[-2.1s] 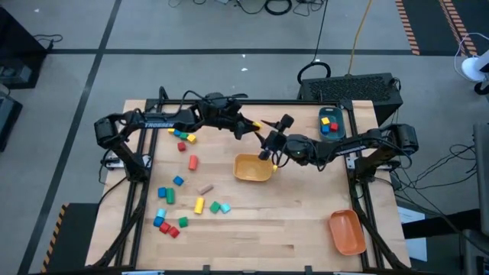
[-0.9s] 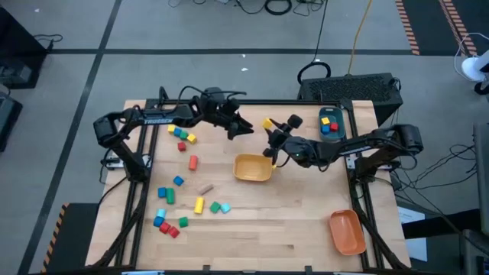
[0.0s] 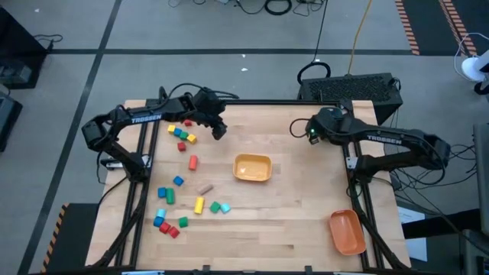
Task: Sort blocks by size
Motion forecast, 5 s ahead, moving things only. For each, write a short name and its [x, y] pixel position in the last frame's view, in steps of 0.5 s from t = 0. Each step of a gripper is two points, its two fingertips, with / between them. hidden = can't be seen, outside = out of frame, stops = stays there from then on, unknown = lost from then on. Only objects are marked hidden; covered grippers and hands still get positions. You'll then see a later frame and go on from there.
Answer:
red cube: [188, 122] [188, 122] [188, 122] hidden hidden [188, 122] hidden hidden hidden [229, 117] [246, 124]
robot's left gripper: [222, 120]/[226, 127] [218, 121]/[222, 128] [209, 120]/[214, 128] [194, 119]/[200, 126] [179, 117]/[188, 119] [185, 117]/[194, 118] [182, 122]/[191, 123] [187, 121]/[194, 122] [195, 120]/[200, 121] [231, 116]/[234, 118] [249, 122]/[251, 124]
robot's right gripper: [323, 126]/[329, 124] [326, 131]/[333, 129] [324, 126]/[335, 122] [312, 124]/[322, 120] [305, 126]/[315, 121] [303, 126]/[312, 121] [303, 127]/[312, 121] [302, 128]/[311, 123] [301, 130]/[308, 125] [280, 137]/[285, 130] [264, 138]/[268, 128]

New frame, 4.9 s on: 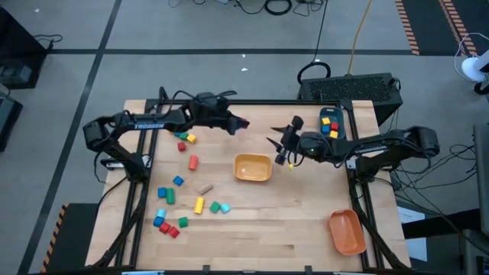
red cube: [244, 124] [250, 125] [251, 127] [253, 127] [258, 126] hidden hidden hidden hidden hidden hidden
robot's left gripper: [247, 121]/[249, 123] [253, 123]/[255, 126] [253, 125]/[255, 128] [253, 125]/[255, 128] [249, 122]/[251, 126] [243, 126]/[246, 130] [231, 128]/[236, 134] [225, 127]/[230, 133] [211, 121]/[217, 127] [199, 129]/[204, 137] [189, 132]/[195, 139]
robot's right gripper: [266, 138]/[270, 129] [254, 140]/[260, 126] [246, 134]/[252, 121] [248, 131]/[250, 125] [262, 125]/[265, 120] [297, 122]/[302, 118] [325, 123]/[330, 121] [331, 120]/[337, 118] [331, 118]/[338, 116] [317, 119]/[324, 116] [306, 122]/[313, 118]

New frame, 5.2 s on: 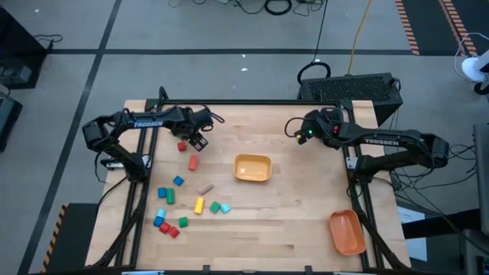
yellow cube: hidden hidden hidden hidden [236, 134] [244, 132] [245, 135] [247, 138] hidden hidden hidden
robot's left gripper: [189, 131]/[195, 137] [190, 134]/[195, 141] [194, 139]/[198, 143] [206, 134]/[210, 139] [237, 134]/[239, 139] [244, 132]/[246, 137] [248, 138]/[249, 143] [248, 139]/[250, 143] [245, 133]/[247, 142] [223, 122]/[227, 131] [212, 124]/[217, 133]
robot's right gripper: [305, 123]/[312, 119] [305, 123]/[311, 119] [304, 124]/[310, 121] [291, 129]/[297, 124] [269, 137]/[272, 131] [254, 143]/[258, 133] [243, 143]/[247, 130] [244, 140]/[246, 134] [249, 134]/[252, 129] [276, 124]/[280, 119] [318, 121]/[322, 118]

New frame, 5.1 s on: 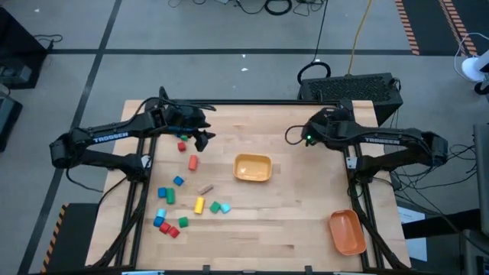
green cube: [183, 136] [183, 136] [183, 136] hidden hidden hidden hidden hidden hidden hidden [237, 131]
robot's left gripper: [211, 126]/[216, 135] [204, 127]/[210, 135] [202, 128]/[208, 137] [197, 126]/[203, 135] [192, 123]/[200, 130] [184, 131]/[193, 137] [179, 130]/[187, 136] [186, 136]/[194, 142] [192, 140]/[197, 143] [218, 135]/[222, 139] [241, 130]/[243, 134]
robot's right gripper: [322, 121]/[327, 118] [325, 125]/[330, 123] [326, 127]/[332, 124] [322, 125]/[331, 121] [312, 119]/[321, 115] [307, 123]/[315, 118] [307, 124]/[315, 118] [307, 124]/[315, 118] [306, 123]/[314, 118] [286, 136]/[292, 129] [264, 146]/[268, 136]

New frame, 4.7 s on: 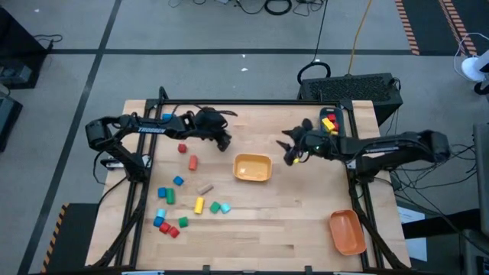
green cube: hidden [240, 133] [246, 135] [249, 136] [250, 138] [254, 138] hidden hidden hidden hidden hidden
robot's left gripper: [229, 133]/[232, 137] [245, 130]/[246, 135] [249, 134]/[250, 138] [252, 135]/[252, 139] [252, 136]/[252, 140] [251, 131]/[250, 138] [244, 126]/[244, 132] [242, 125]/[243, 131] [237, 128]/[239, 134] [222, 119]/[226, 127] [204, 125]/[209, 133]
robot's right gripper: [276, 141]/[280, 133] [260, 144]/[264, 134] [253, 148]/[260, 132] [241, 146]/[247, 132] [244, 141]/[248, 134] [250, 139]/[254, 134] [280, 127]/[284, 122] [316, 121]/[321, 118] [324, 117]/[329, 115] [326, 114]/[333, 112] [323, 114]/[333, 113]

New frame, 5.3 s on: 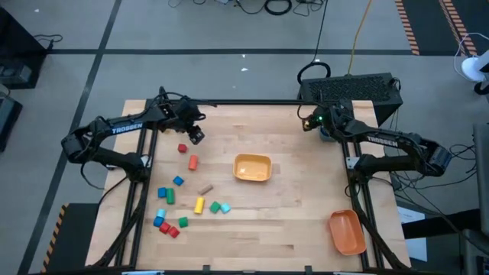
robot's left gripper: [194, 123]/[200, 130] [173, 118]/[182, 123] [173, 121]/[182, 126] [178, 121]/[186, 125] [187, 122]/[195, 126] [191, 123]/[199, 127] [192, 127]/[200, 130] [204, 128]/[208, 131] [236, 125]/[238, 127] [248, 130]/[250, 133] [250, 133]/[251, 136]
robot's right gripper: [310, 115]/[322, 112] [298, 116]/[309, 112] [294, 116]/[304, 111] [294, 116]/[304, 111] [295, 116]/[305, 111] [295, 117]/[305, 112] [294, 118]/[304, 113] [286, 126]/[294, 120] [270, 146]/[275, 134] [256, 142]/[261, 129] [243, 141]/[249, 128]

